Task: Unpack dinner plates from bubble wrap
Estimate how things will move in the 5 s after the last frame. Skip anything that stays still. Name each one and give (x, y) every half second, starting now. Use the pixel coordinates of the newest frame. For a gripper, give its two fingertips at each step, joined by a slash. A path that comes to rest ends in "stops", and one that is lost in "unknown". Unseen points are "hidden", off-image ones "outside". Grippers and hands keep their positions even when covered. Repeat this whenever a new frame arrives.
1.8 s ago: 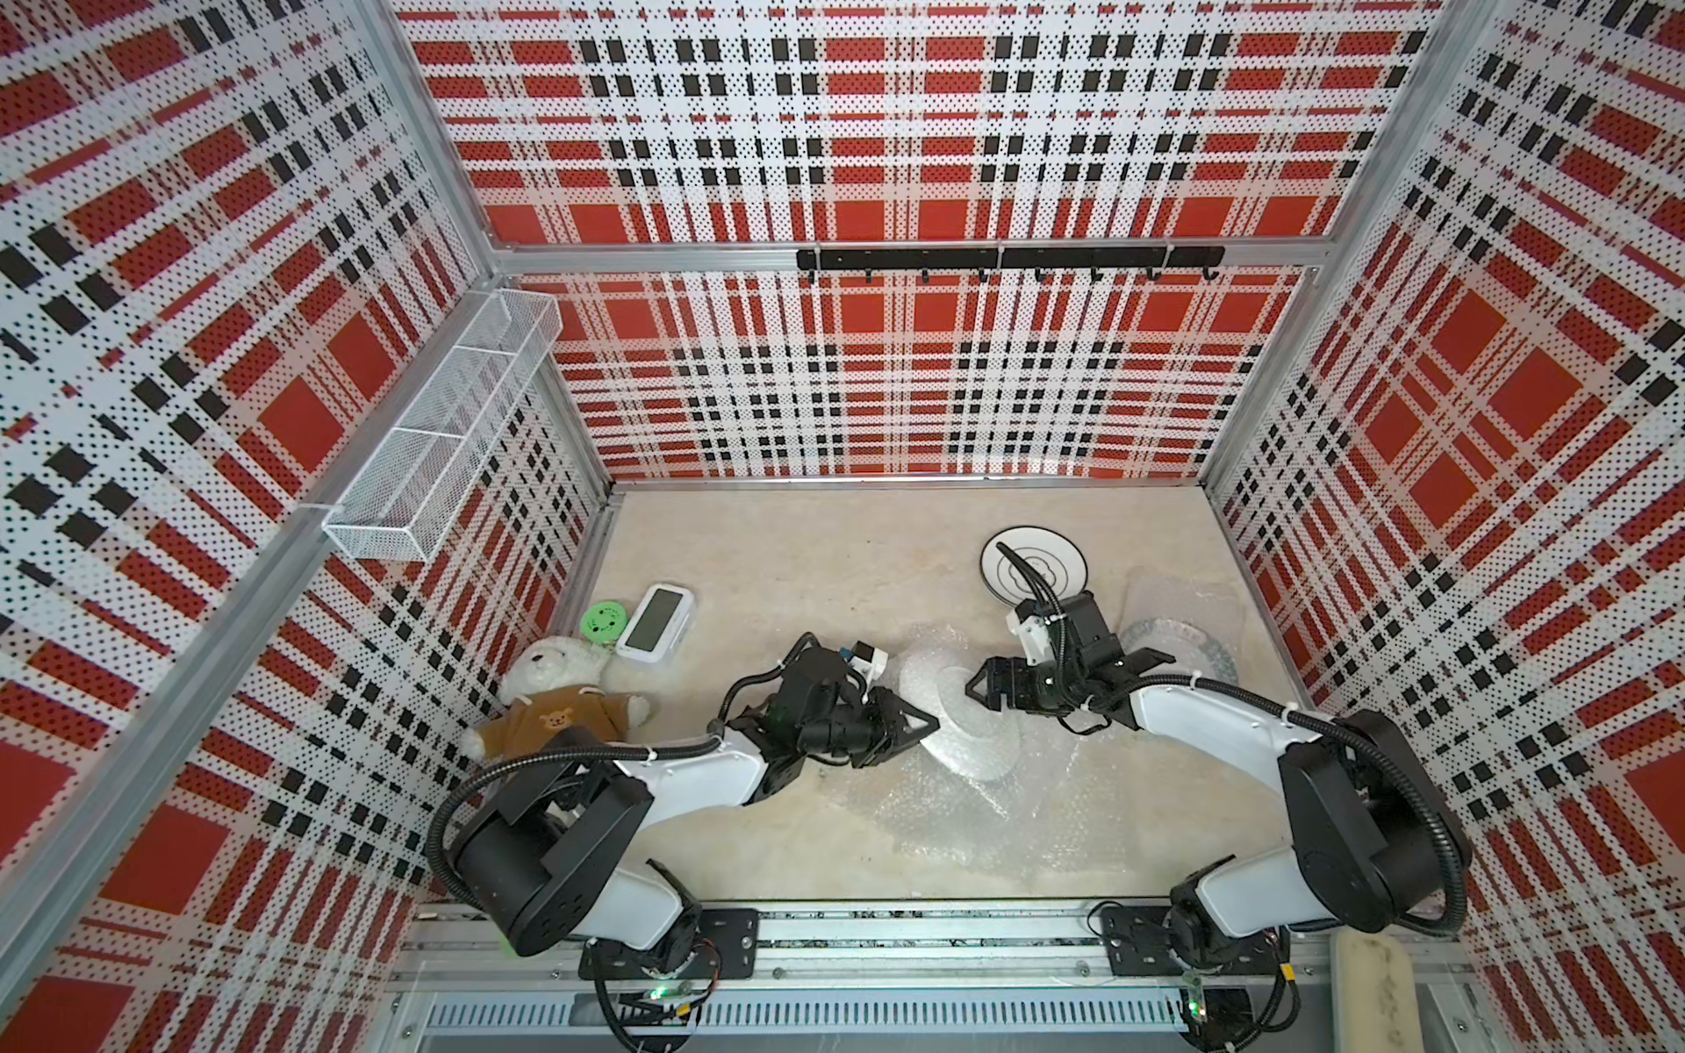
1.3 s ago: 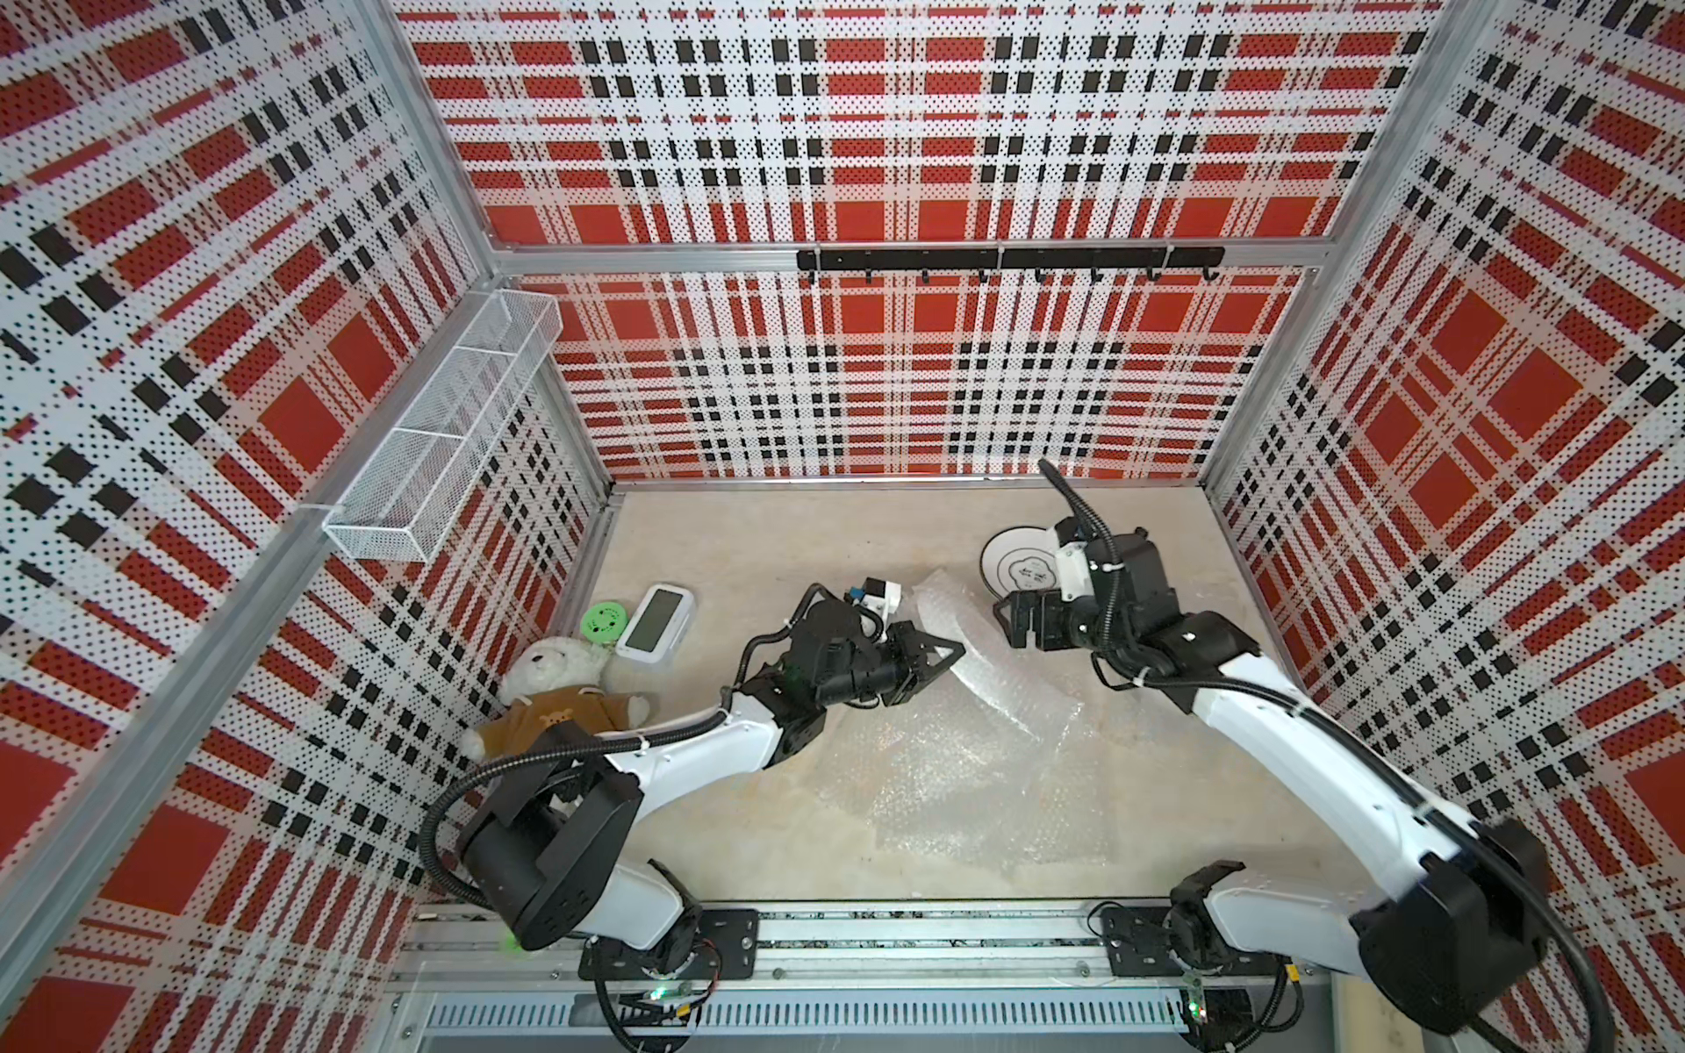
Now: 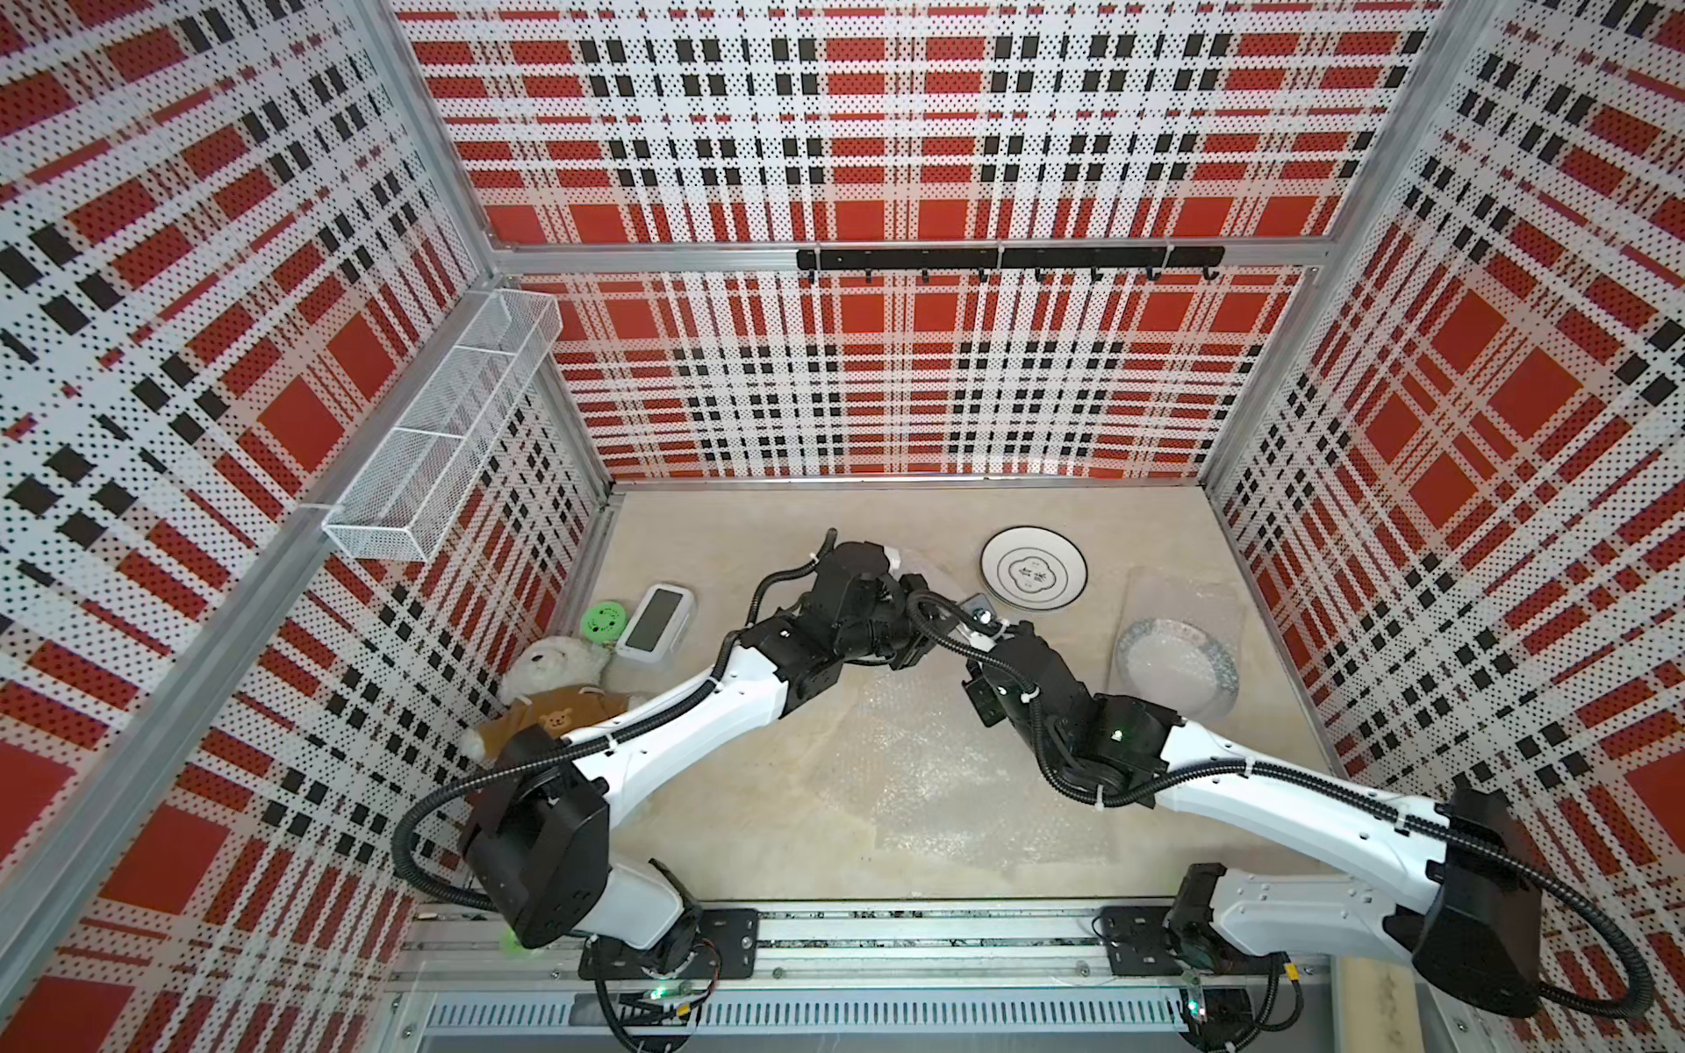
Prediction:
green-rimmed white plate: hidden hidden hidden hidden hidden (1018, 580) (1026, 585) (1015, 602) (974, 682) (993, 682) (1011, 684)
clear bubble wrap sheet: (958, 669) (960, 669) (962, 669) (964, 669) (988, 612) (1010, 568) (1018, 574) (1007, 592) (969, 671) (987, 674) (1006, 679)
robot's left gripper: (964, 615)/(967, 611) (963, 618)/(966, 614) (962, 617)/(974, 596) (866, 626)/(889, 588) (843, 669)/(868, 637) (900, 693)/(931, 678) (899, 734)/(938, 719) (893, 730)/(927, 712) (803, 654)/(826, 632) (840, 715)/(872, 688) (909, 709)/(945, 690)
robot's right gripper: (971, 647)/(991, 636) (980, 643)/(990, 637) (999, 632)/(1000, 631) (1017, 608)/(1020, 607) (1032, 544)/(1035, 543) (1068, 574)/(1071, 573) (1078, 573)/(1081, 573) (1066, 577)/(1069, 577) (1023, 672)/(1026, 673) (1039, 677)/(1041, 677) (1058, 680)/(1060, 681)

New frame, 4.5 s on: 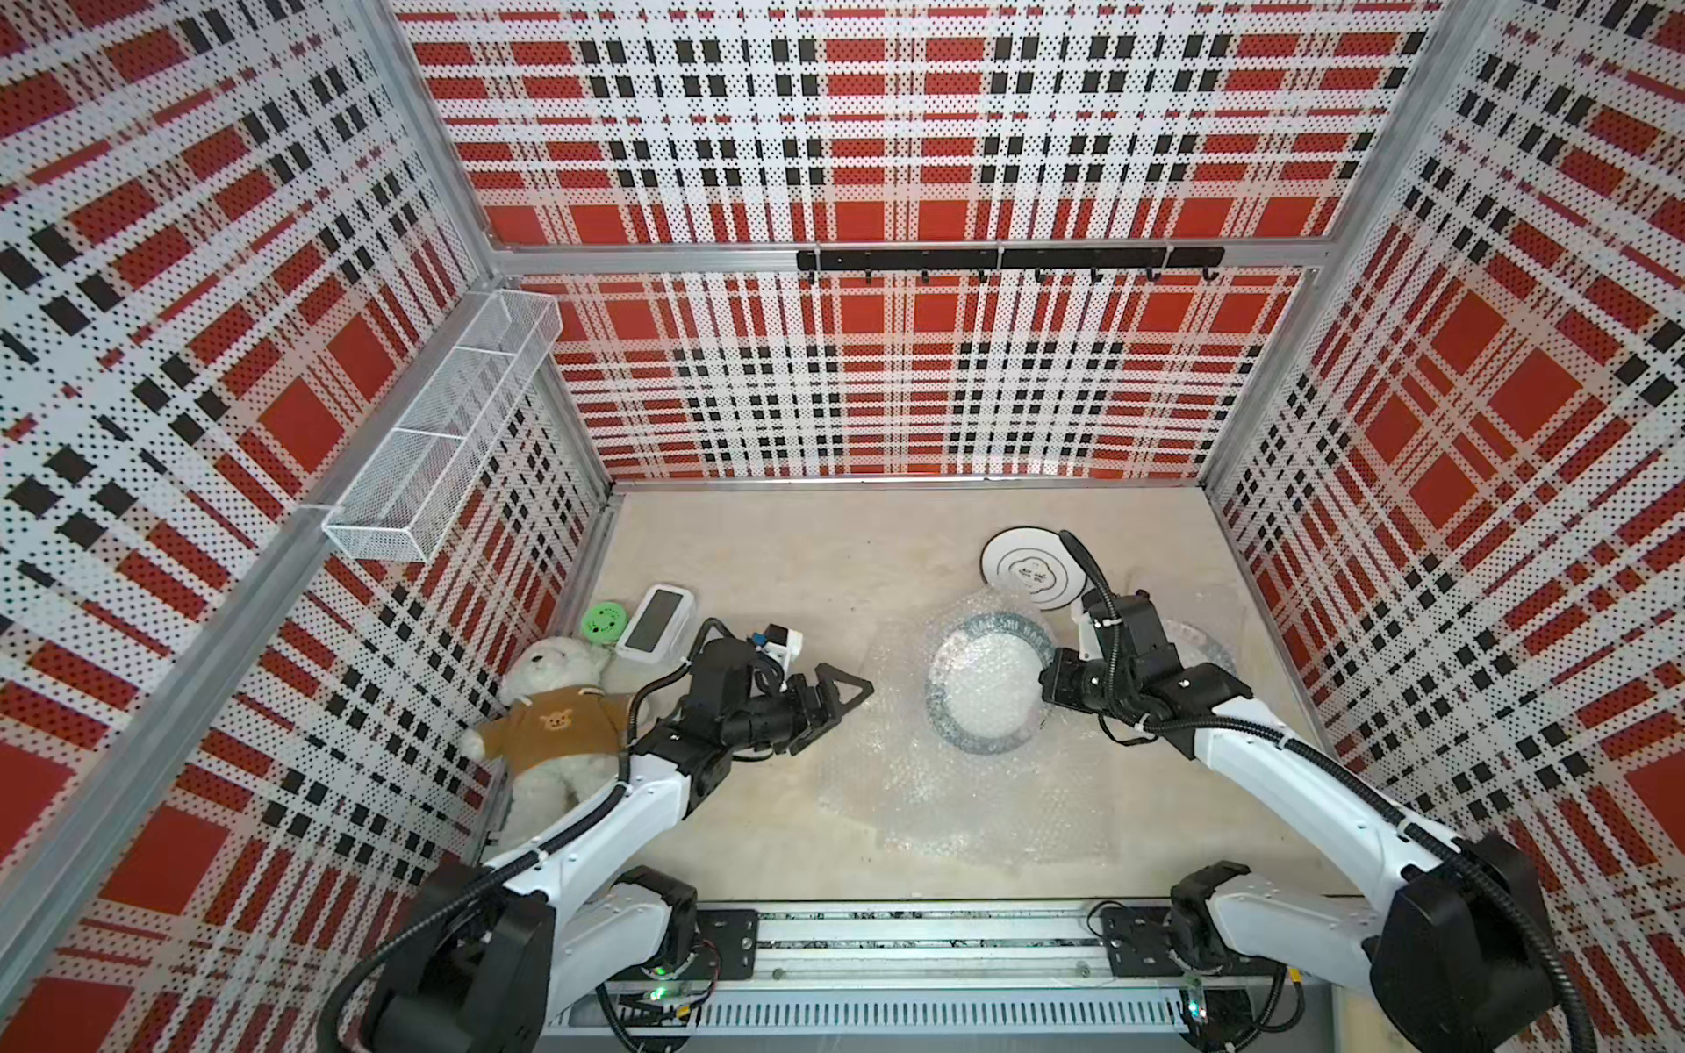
robot's left gripper: (840, 715)/(872, 688) (909, 709)/(944, 690) (937, 708)/(967, 690) (954, 689)/(963, 682) (962, 682)/(965, 681) (977, 681)/(979, 680) (981, 679)/(983, 677) (974, 676)/(987, 665) (945, 660)/(976, 655) (965, 705)/(1011, 720) (1019, 738)/(1069, 781)
robot's right gripper: (1039, 677)/(1041, 677) (1058, 680)/(1060, 681) (1060, 683)/(1062, 684) (1061, 691)/(1071, 694) (1061, 685)/(1114, 699) (978, 701)/(1021, 692) (972, 713)/(1002, 707) (1007, 695)/(1008, 695) (1147, 644)/(1149, 644) (1183, 654)/(1232, 701) (1121, 629)/(1172, 661)

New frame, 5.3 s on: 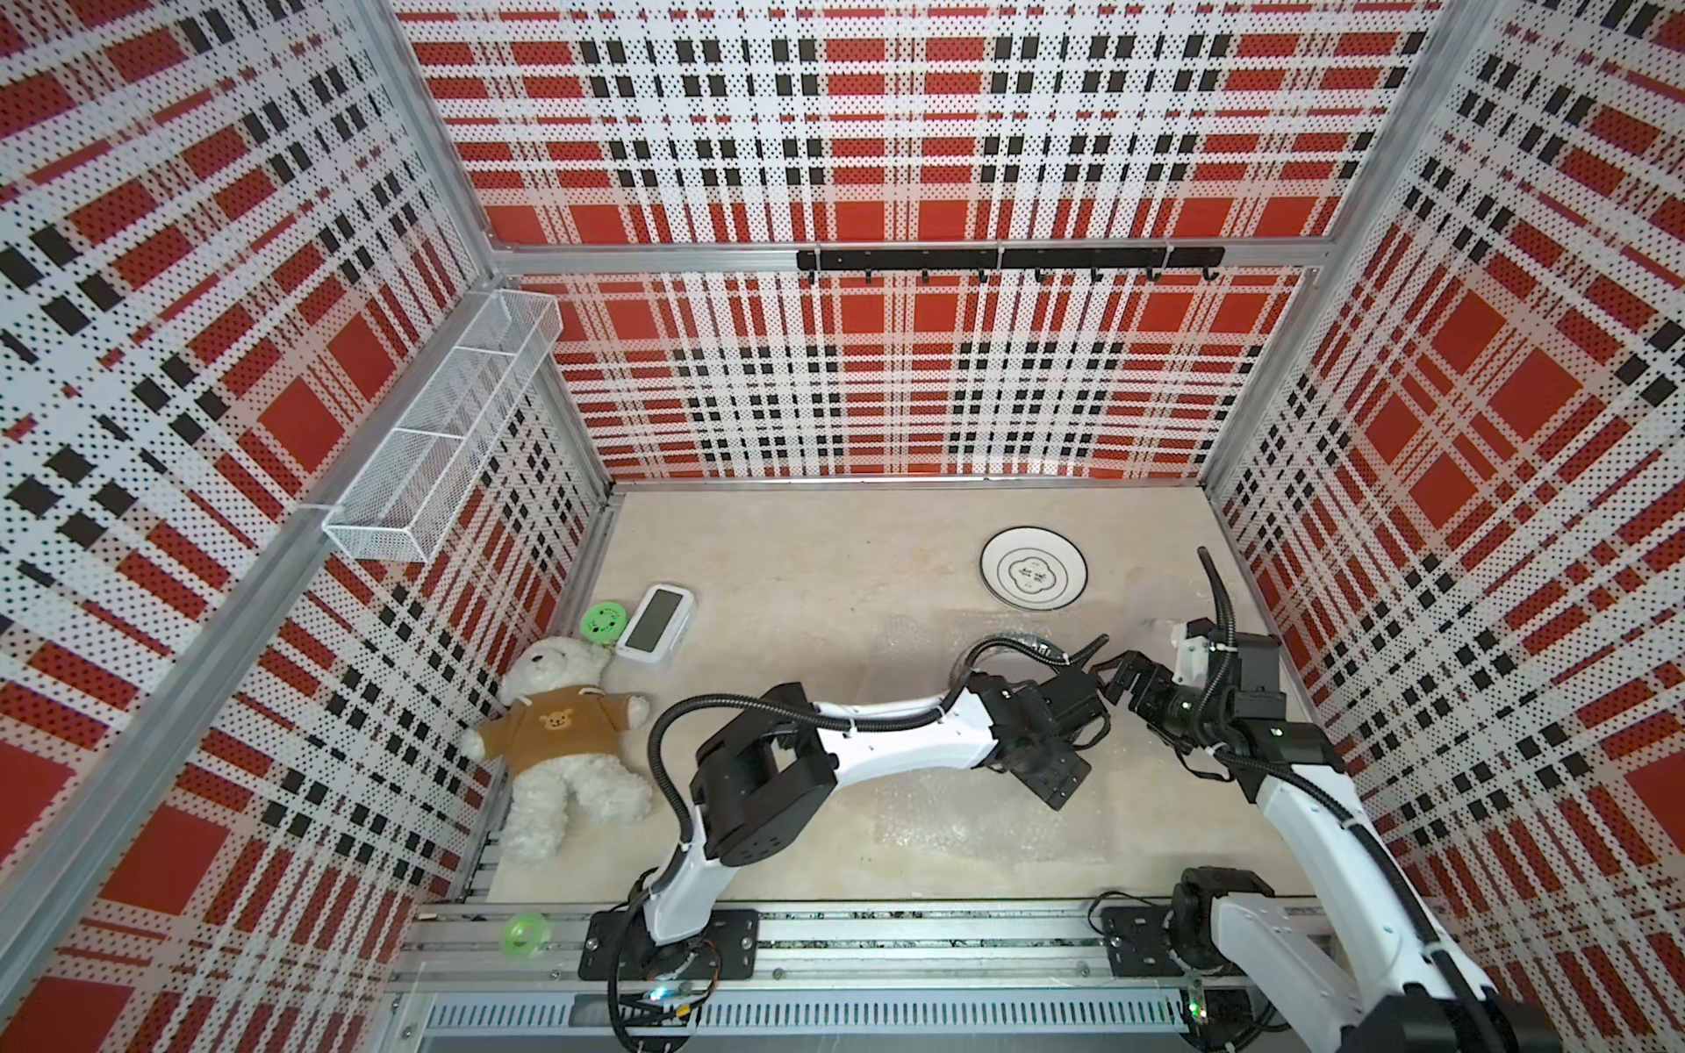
green-rimmed white plate: (1019, 695) (1016, 695) (1016, 695) (1016, 695) (1016, 695) (998, 698) (954, 706) stops
clear bubble wrap sheet: (995, 703) (990, 703) (990, 703) (990, 703) (990, 703) (966, 711) (907, 733) stops
clear bubble wrap sheet: (987, 763) (987, 763) (987, 763) (987, 763) (987, 763) (1015, 764) (1084, 766) (1101, 766) stops
robot's left gripper: (1024, 745)/(1072, 789) (1033, 741)/(1075, 778) (1033, 741)/(1064, 765) (1042, 731)/(1059, 744) (996, 723)/(999, 725) (872, 707)/(875, 706) (777, 730)/(781, 729) (738, 697)/(774, 679) (833, 710)/(893, 703) (834, 762)/(891, 748) (841, 720)/(890, 706)
robot's right gripper: (1090, 671)/(1136, 706) (1116, 672)/(1146, 719) (1124, 662)/(1153, 709) (1123, 662)/(1151, 708) (1112, 663)/(1140, 705) (1061, 673)/(1094, 708) (1016, 687)/(1054, 716) (1001, 676)/(1039, 703) (988, 655)/(1023, 680) (987, 626)/(1022, 648) (1004, 671)/(1035, 686)

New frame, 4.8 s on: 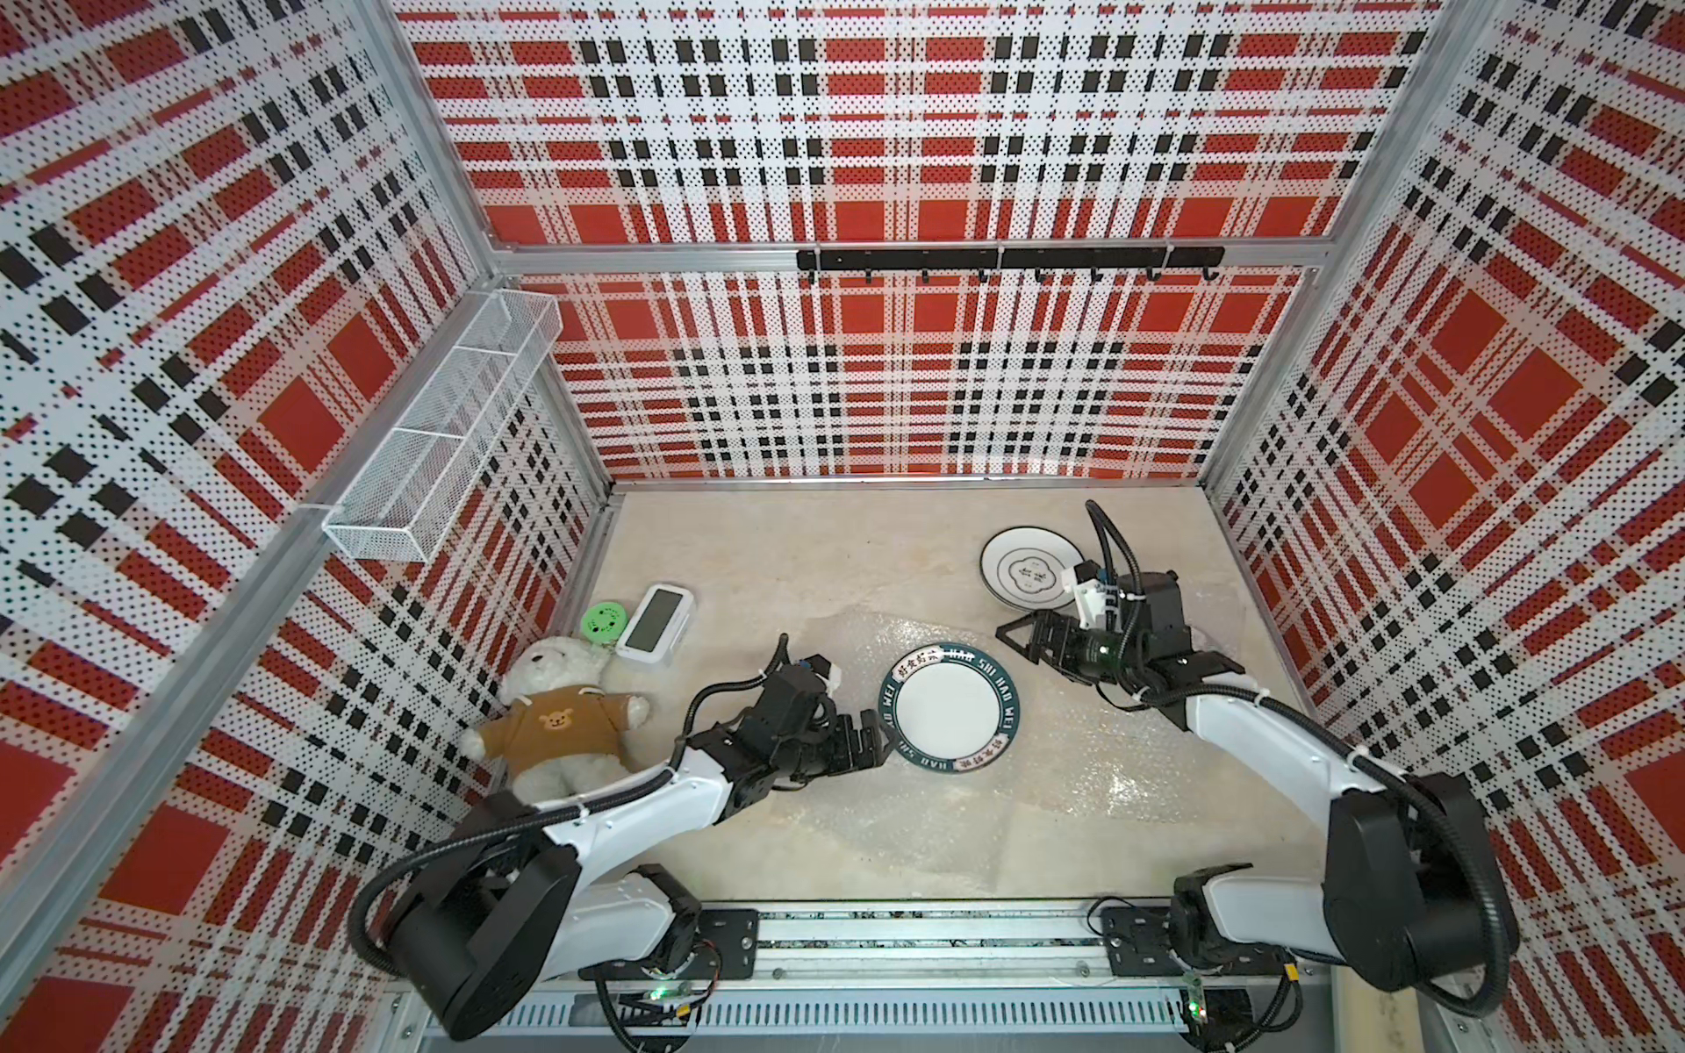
green-rimmed white plate: (948, 708) (948, 708) (948, 708) (948, 708) (948, 708) (951, 706) (987, 645) (1006, 614) (1026, 582) (1037, 565) (1037, 569)
robot's left gripper: (844, 751)/(897, 737) (839, 699)/(882, 690) (845, 710)/(886, 702) (847, 710)/(888, 703) (845, 708)/(885, 700) (841, 706)/(882, 697) (838, 704)/(879, 694) (844, 701)/(883, 692) stops
robot's right gripper: (998, 634)/(1033, 651) (1001, 696)/(1017, 705) (1008, 691)/(1022, 698) (1008, 697)/(1020, 704) (1006, 702)/(1011, 705) (1010, 698)/(1011, 699) (1049, 644)/(1051, 645) (1098, 595)/(1099, 597) (1093, 573)/(1094, 575) stops

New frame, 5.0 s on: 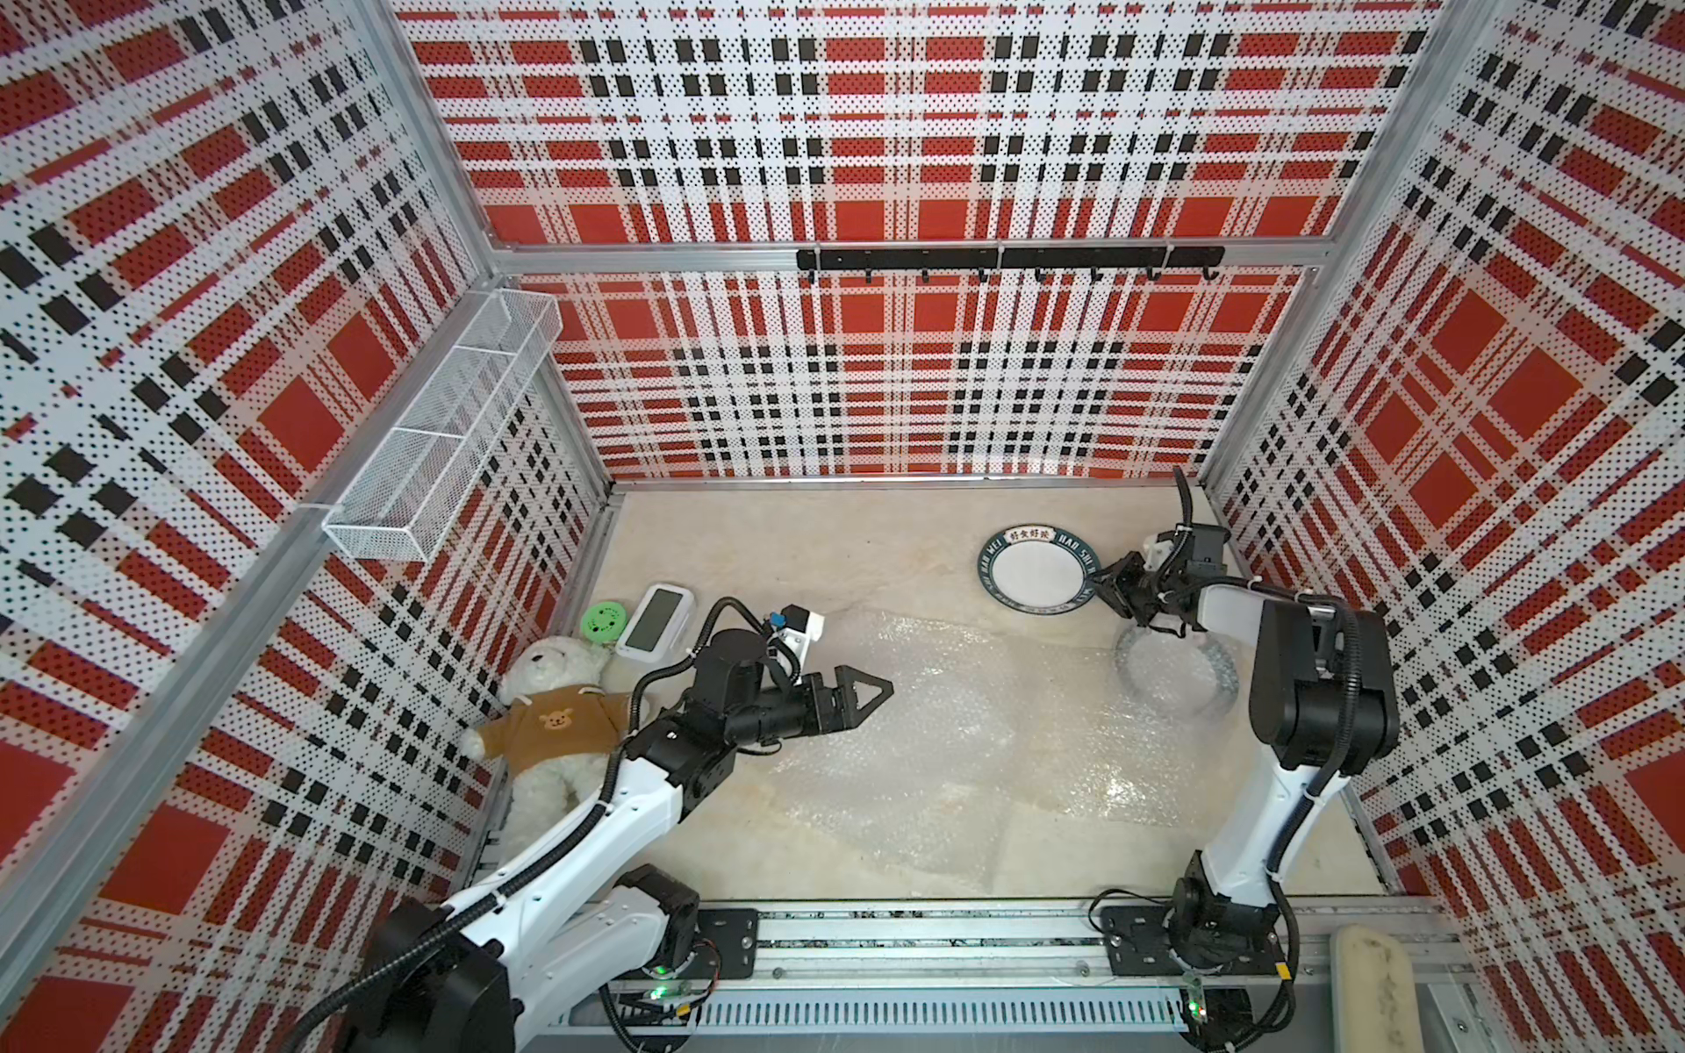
robot's left gripper: (852, 699)/(891, 689) (874, 703)/(919, 700) (904, 729)/(954, 721) (888, 741)/(938, 728) (892, 738)/(941, 725) (885, 714)/(929, 696) (780, 642)/(821, 617) (755, 665)/(796, 633) (807, 669)/(854, 649) (846, 713)/(897, 697) (806, 749)/(858, 725)
robot's right gripper: (1087, 576)/(1094, 587) (1102, 543)/(1127, 577) (1144, 643)/(1183, 689) (1153, 702)/(1201, 754) (1148, 721)/(1156, 730) (1092, 652)/(1093, 653) (914, 600)/(915, 600) (848, 635)/(865, 642) (857, 607)/(897, 615) (925, 711)/(974, 725) (903, 694)/(947, 707)

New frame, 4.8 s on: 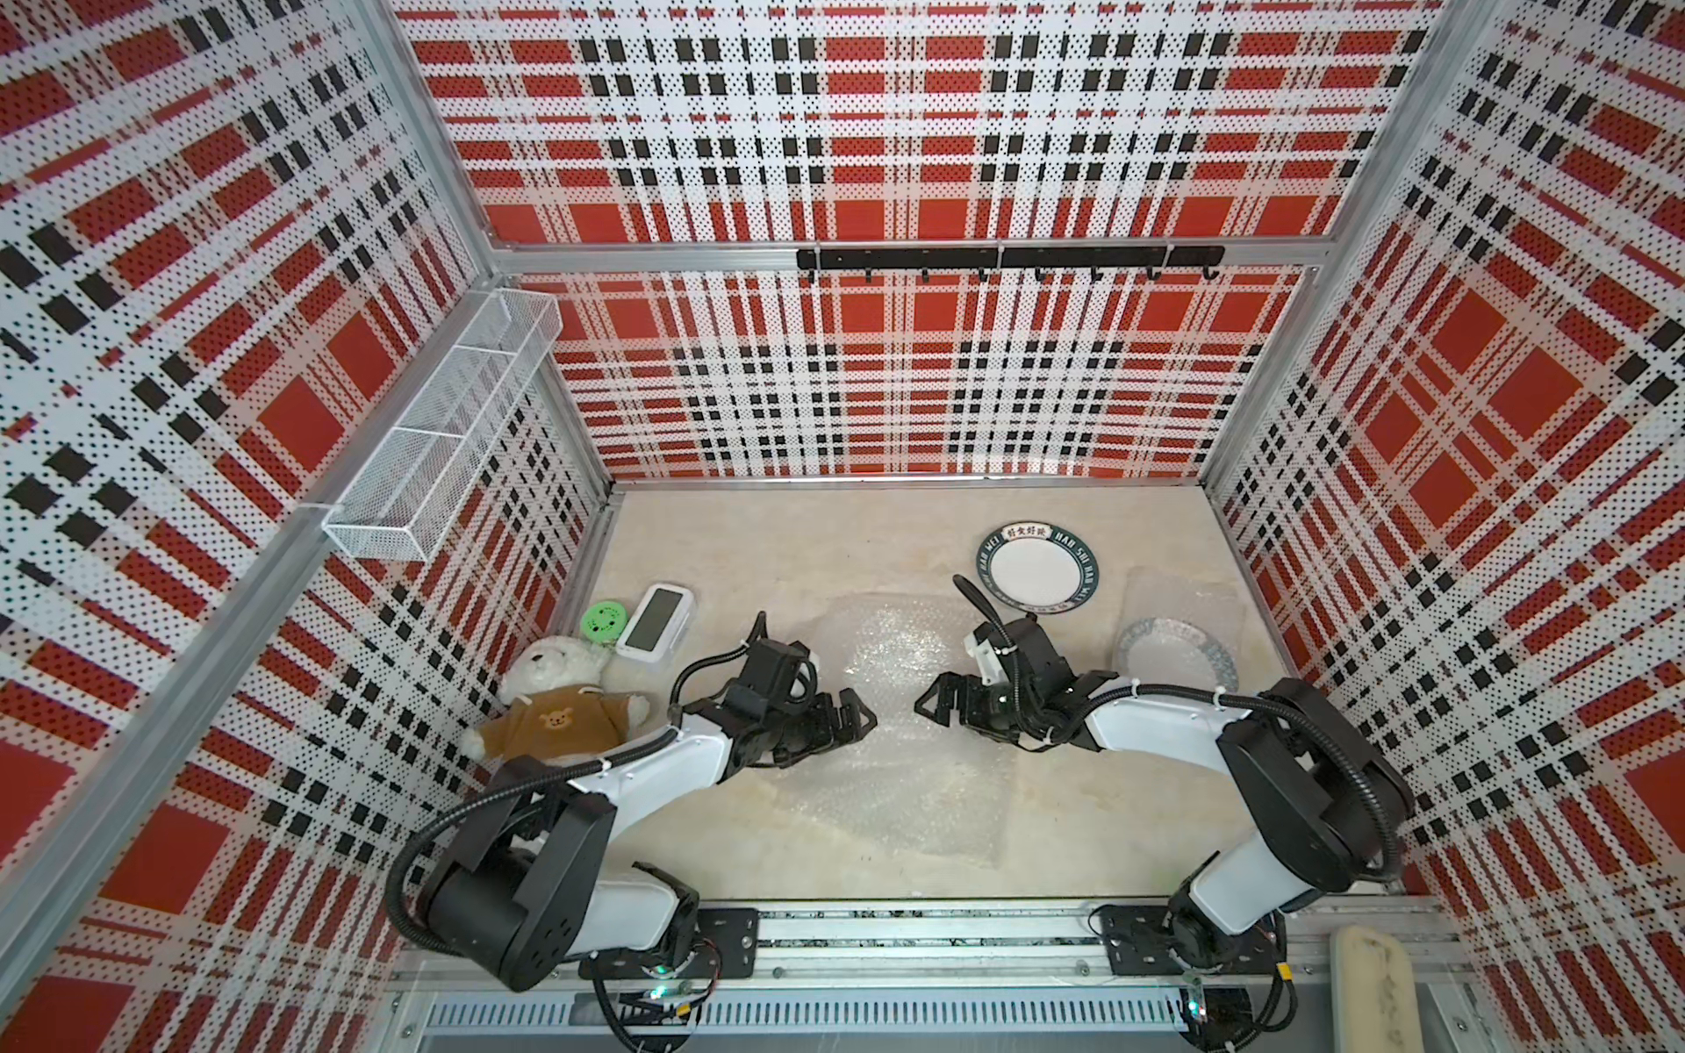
bubble-wrapped plate: (1174, 666) (1174, 666) (1173, 666) (1172, 666) (1171, 666) (1159, 660) (1145, 649) (1140, 639) (1128, 617) (1116, 595) (1108, 582)
robot's left gripper: (824, 743)/(876, 723) (794, 734)/(844, 708) (867, 678)/(919, 680) (962, 731)/(1015, 750) (942, 709)/(991, 717) (944, 698)/(989, 700) (940, 696)/(984, 693) (934, 700)/(978, 695) (927, 695)/(971, 689) (906, 682)/(950, 677) (848, 664)/(893, 658)
robot's right gripper: (916, 708)/(963, 723) (905, 690)/(949, 702) (1102, 578)/(1144, 608) (1218, 662)/(1250, 721) (1211, 666)/(1241, 723) (1151, 661)/(1178, 710) (1163, 675)/(1183, 713) (1174, 686)/(1180, 699) (1181, 677)/(1182, 680) (1210, 645)/(1211, 647) (1084, 631)/(1085, 633)

